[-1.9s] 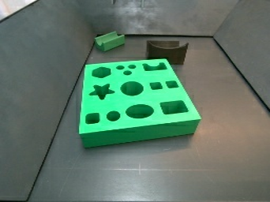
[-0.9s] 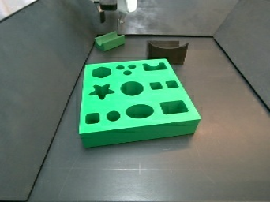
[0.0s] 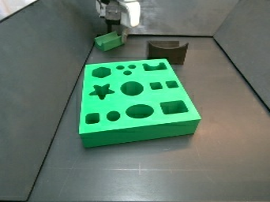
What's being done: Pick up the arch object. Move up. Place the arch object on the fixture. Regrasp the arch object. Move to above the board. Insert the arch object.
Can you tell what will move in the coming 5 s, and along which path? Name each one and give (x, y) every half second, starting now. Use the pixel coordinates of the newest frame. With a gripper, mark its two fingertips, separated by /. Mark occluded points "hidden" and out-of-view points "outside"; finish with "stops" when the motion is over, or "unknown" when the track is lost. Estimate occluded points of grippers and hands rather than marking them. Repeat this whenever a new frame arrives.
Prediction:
green arch block: (110, 41) (109, 41) (108, 40) (108, 39) (107, 38) (106, 29) (105, 19) (104, 7) hidden hidden (133, 1)
gripper: (124, 41)/(111, 34) (123, 46)/(110, 38) (118, 43)/(112, 40) (119, 42)/(113, 39) (118, 42)/(112, 39) (118, 32)/(111, 29) (118, 23)/(111, 20) (117, 11)/(110, 8) outside outside outside

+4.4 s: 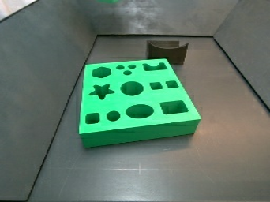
green arch block: hidden (130, 0) (145, 2) (159, 2) (164, 0) (167, 4) (168, 19) (167, 37) (167, 44) stops
gripper: outside outside outside (164, 2)/(151, 3) (168, 2)/(156, 2) (174, 7)/(162, 7) (171, 30)/(160, 30) (171, 48)/(160, 48) (176, 52)/(156, 51) (181, 39)/(157, 39) (184, 21)/(158, 21)

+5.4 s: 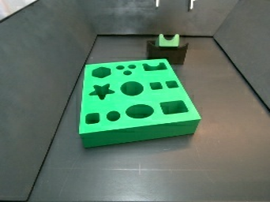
green arch block: (167, 44) (167, 44) (167, 44) (167, 44) (167, 44) (167, 44) (167, 44) (167, 44) hidden hidden (163, 29)
gripper: (190, 10)/(161, 8) (194, 2)/outside (192, 2)/outside outside outside outside (186, 2)/(157, 0) (180, 24)/(154, 24) (178, 40)/(153, 41) (174, 45)/(159, 45) (169, 34)/(157, 34)

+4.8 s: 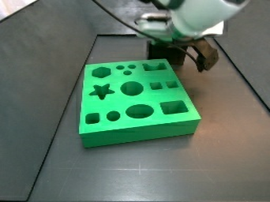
green arch block: (166, 39) (160, 17) (158, 7) hidden hidden hidden hidden hidden hidden (142, 2) (149, 18)
gripper: (170, 40)/(159, 40) (166, 22)/(154, 21) outside outside outside outside outside outside outside outside (170, 13)/(151, 13)

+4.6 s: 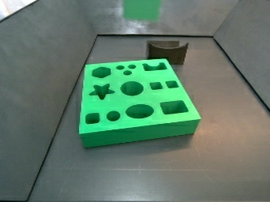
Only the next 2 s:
green arch block: (142, 2) (151, 22) (160, 43) (157, 48) (158, 49)
gripper: outside (171, 20)/(152, 20) (169, 39)/(154, 40) (166, 44)/(152, 45) (166, 45)/(152, 45)

